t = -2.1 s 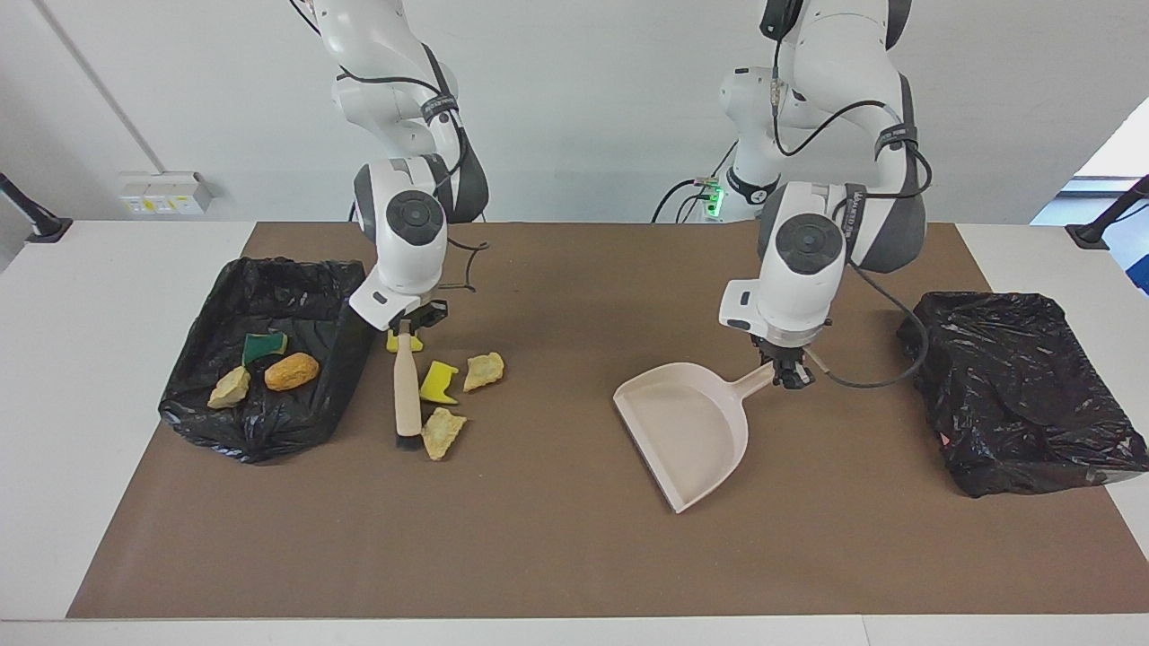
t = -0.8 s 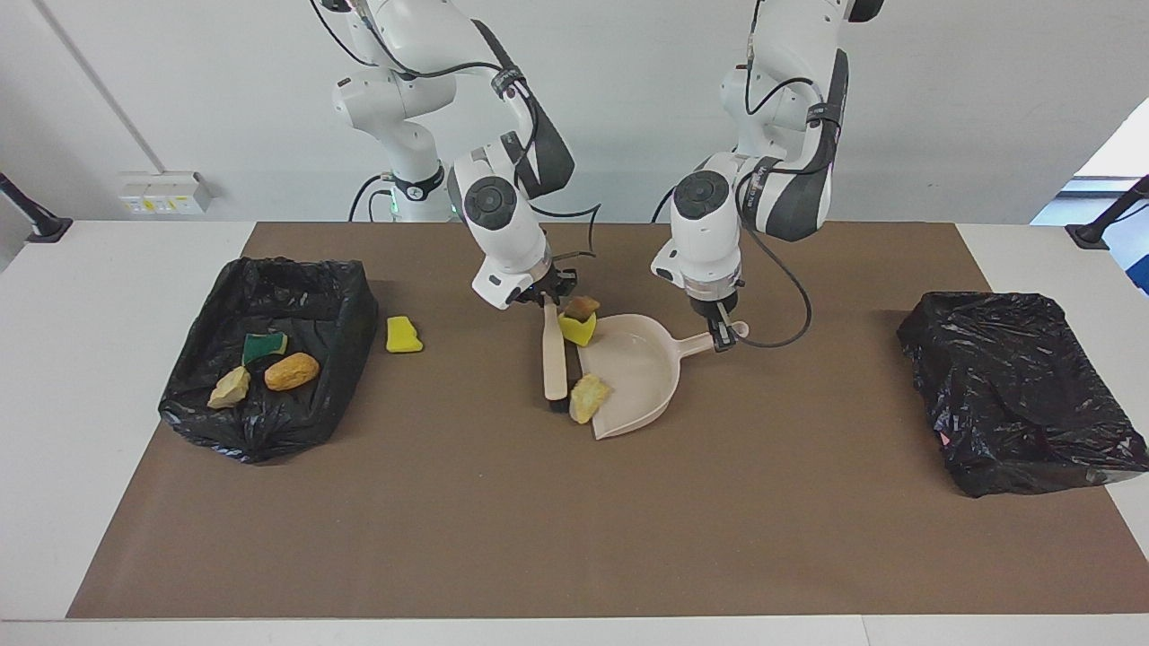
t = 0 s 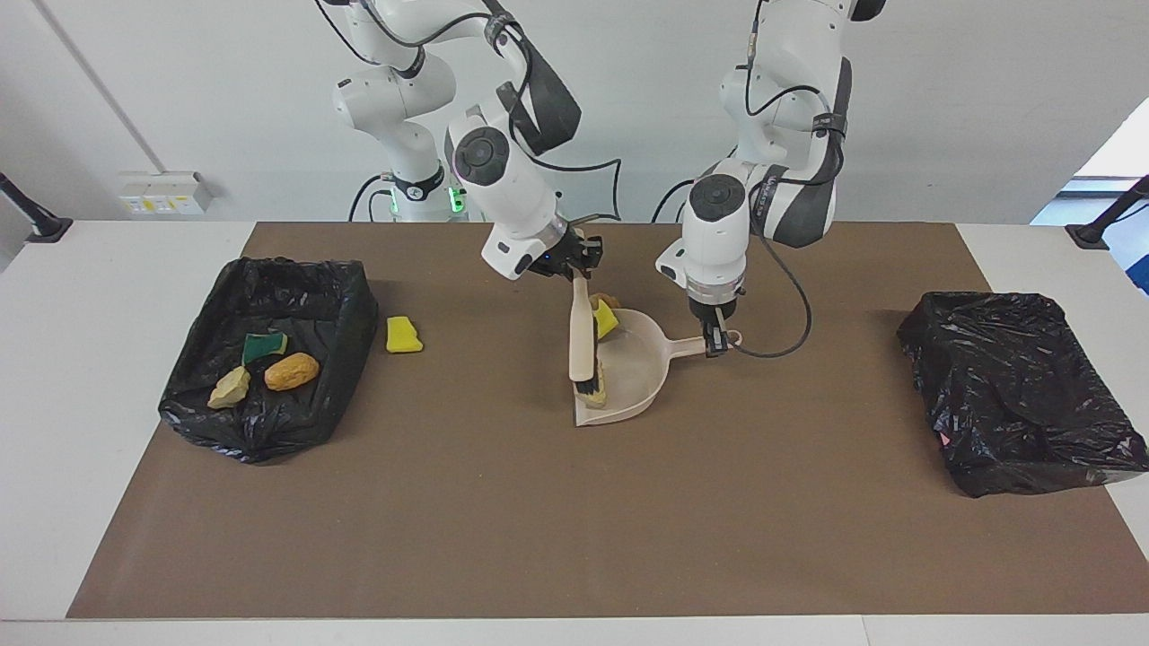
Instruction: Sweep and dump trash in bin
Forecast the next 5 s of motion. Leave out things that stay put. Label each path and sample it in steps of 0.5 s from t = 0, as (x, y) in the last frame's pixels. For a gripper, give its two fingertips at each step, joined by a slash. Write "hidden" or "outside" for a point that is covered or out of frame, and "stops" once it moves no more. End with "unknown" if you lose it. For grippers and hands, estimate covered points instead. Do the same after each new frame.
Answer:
beige hand brush: (582, 334) (492, 318) (433, 309) (403, 309) (406, 310) (462, 305) (520, 303) (516, 313) (531, 314) (573, 299) (589, 277)
beige dustpan: (627, 364) (677, 352) (696, 325) (693, 326) (676, 323) (656, 319) (645, 320) (637, 324) stops
yellow sponge piece: (404, 336) (404, 336) (404, 336) (404, 336) (413, 335) (469, 330) (534, 328) (527, 338) (539, 340) (566, 328) (554, 344)
notched yellow sponge piece: (603, 319) (660, 318) (686, 296) (682, 297) (664, 295) (640, 293) (629, 293) (621, 296) stops
golden-crusted bread piece: (600, 303) (596, 307) (596, 307) (596, 307) (596, 307) (594, 307) (591, 307) (582, 310) (578, 312) (588, 306) (589, 308)
pale bread chunk: (592, 386) (648, 377) (668, 348) (669, 348) (654, 345) (633, 342) (624, 341) (615, 346) stops
robot's left gripper: (709, 341)/(712, 355) (768, 336)/(771, 351) (787, 307)/(791, 322) (789, 302)/(793, 315) (757, 299)/(761, 311) (732, 293)/(737, 305) (723, 290)/(728, 302) (716, 295)/(721, 306) (709, 301)/(714, 312) stops
robot's right gripper: (575, 279)/(588, 277) (490, 264)/(504, 264) (432, 255)/(446, 256) (391, 254)/(405, 256) (395, 259)/(408, 260) (449, 256)/(461, 255) (510, 255)/(523, 252) (518, 266)/(530, 264) (505, 271)/(517, 269) (566, 250)/(578, 249) (585, 224)/(598, 222)

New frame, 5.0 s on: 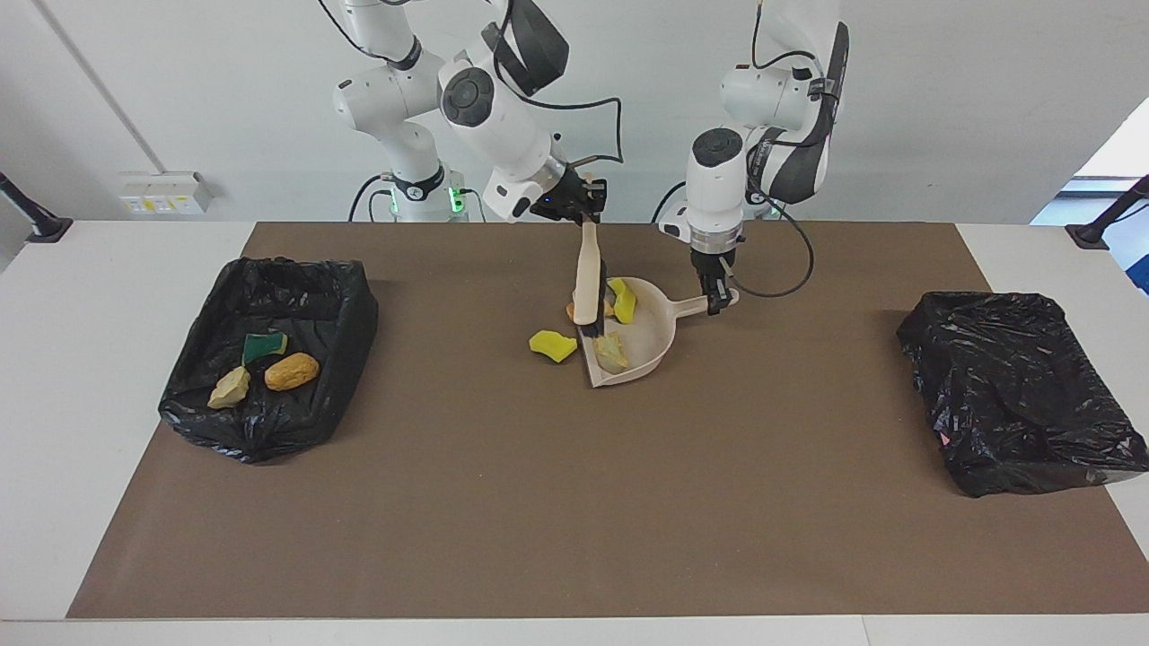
beige hand brush: (589, 276) (510, 278) (513, 298) (550, 308) (581, 303) (573, 289) (562, 271) (593, 253) (606, 258) (607, 268) (607, 273)
beige dustpan: (628, 327) (630, 330) (632, 335) (632, 336) (626, 339) (631, 350) (638, 355) (685, 355) (776, 349) (884, 338) (1004, 327)
yellow sponge piece: (553, 346) (553, 346) (553, 346) (586, 342) (615, 341) (616, 351) (623, 359) (670, 357) (759, 352) (865, 341) (982, 332)
notched yellow sponge piece: (621, 300) (623, 301) (623, 306) (623, 308) (633, 319) (637, 330) (645, 335) (693, 334) (783, 326) (890, 316) (1008, 305)
golden-crusted bread piece: (589, 309) (591, 310) (592, 317) (592, 318) (607, 322) (607, 332) (612, 337) (658, 334) (745, 326) (850, 316) (964, 306)
pale bread chunk: (610, 352) (612, 353) (614, 360) (620, 364) (627, 370) (630, 380) (638, 388) (686, 391) (779, 389) (888, 379) (1009, 366)
robot's left gripper: (708, 302)/(713, 313) (709, 301)/(714, 313) (710, 297)/(716, 310) (709, 298)/(715, 310) (703, 305)/(708, 318) (709, 320)/(714, 333) (714, 331)/(720, 344) (776, 330)/(782, 345) (878, 321)/(886, 338) (996, 316)/(1006, 332) (1133, 292)/(1145, 308)
robot's right gripper: (584, 223)/(597, 221) (505, 225)/(518, 223) (490, 248)/(502, 246) (531, 263)/(543, 261) (571, 254)/(583, 251) (565, 244)/(578, 241) (555, 220)/(569, 219) (584, 204)/(597, 203) (596, 214)/(608, 213) (600, 230)/(611, 230) (598, 234)/(610, 233)

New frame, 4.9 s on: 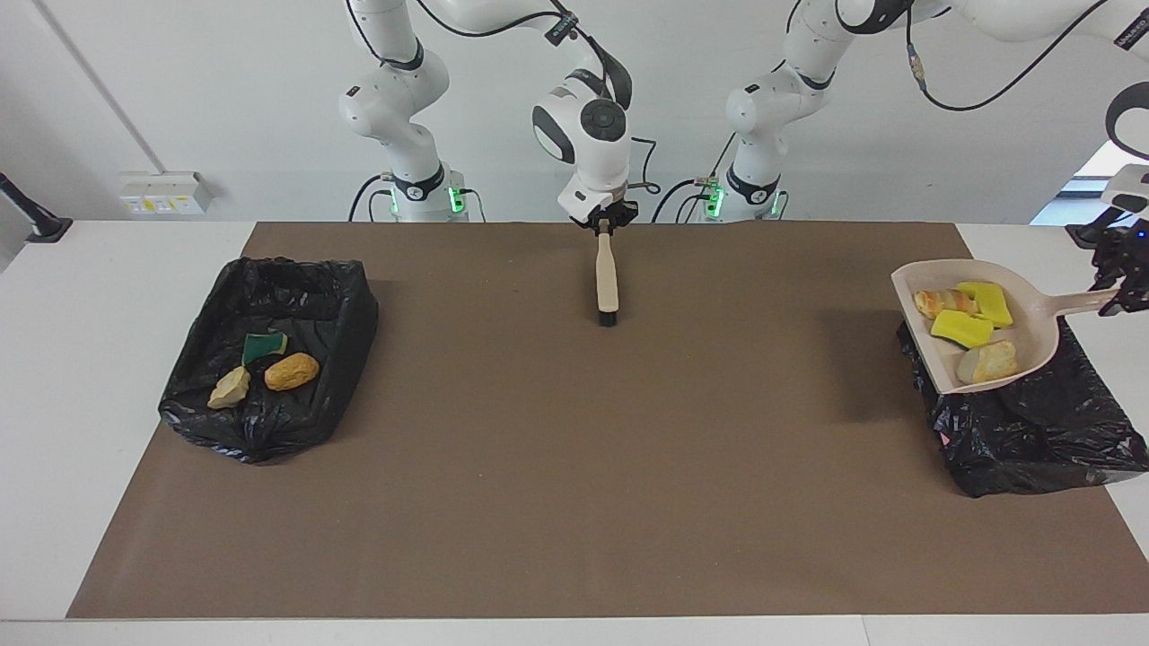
beige dustpan: (982, 323) (1071, 341) (1088, 357) (1102, 339) (1143, 318) (1098, 314) (1006, 329) (893, 376) (779, 403) (684, 415) (624, 418)
yellow sponge piece: (962, 328) (1045, 344) (1032, 369) (1004, 393) stops
notched yellow sponge piece: (986, 301) (1077, 316) (1052, 332) (1013, 351) (1025, 343) (1025, 343) hidden (1025, 343) stops
golden-crusted bread piece: (944, 301) (1027, 321) (1009, 351) (975, 373) (975, 373) (975, 373) hidden (975, 373) stops
pale bread chunk: (987, 362) (1077, 379) (1074, 405) (1045, 427) (1047, 436) stops
robot's left gripper: (1100, 294)/(1111, 311) outside outside outside outside outside (1062, 270)/(1080, 285) (947, 296)/(968, 307) (819, 307)/(838, 315) (688, 322)/(706, 325) (611, 332)/(628, 333)
robot's right gripper: (598, 234)/(610, 233) (598, 234)/(609, 233) (597, 235)/(609, 234) (590, 268)/(630, 267) (553, 306)/(600, 307) (448, 348)/(498, 352) (342, 334)/(395, 341) (297, 242)/(356, 249) (252, 168)/(316, 172) (225, 186)/(289, 189) (238, 217)/(302, 220)

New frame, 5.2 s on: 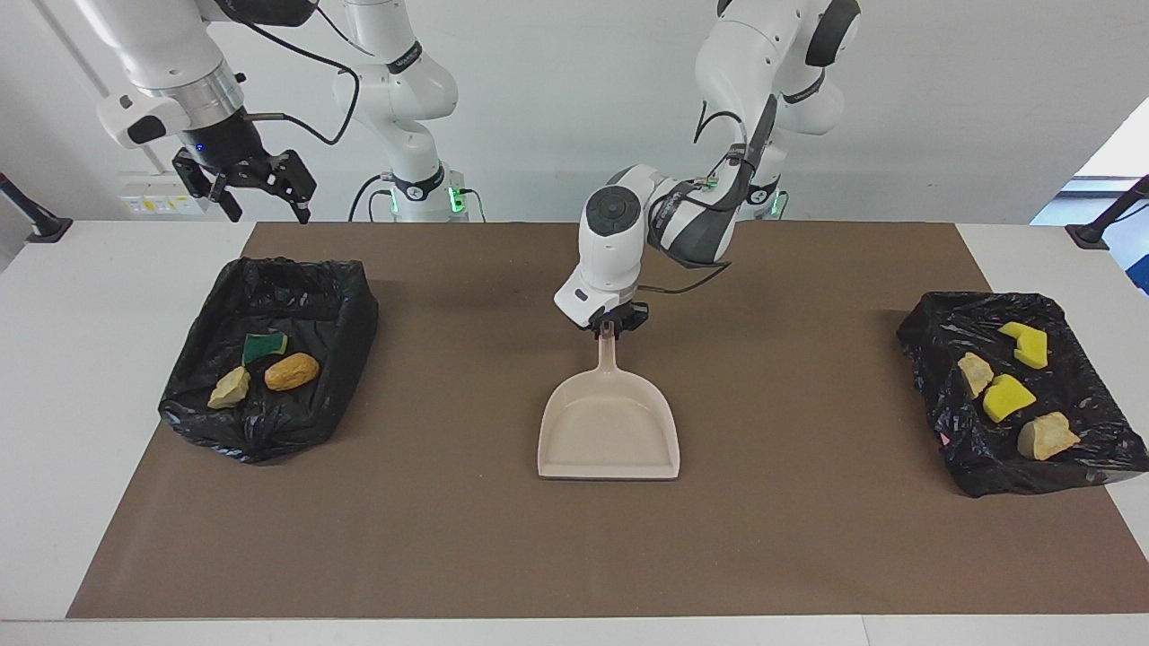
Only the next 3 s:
robot's left gripper: (598, 336)/(615, 336) (610, 340)/(656, 337) (723, 353)/(778, 351) (831, 308)/(891, 313) (850, 248)/(913, 252) (865, 228)/(929, 231) (864, 229)/(928, 232)

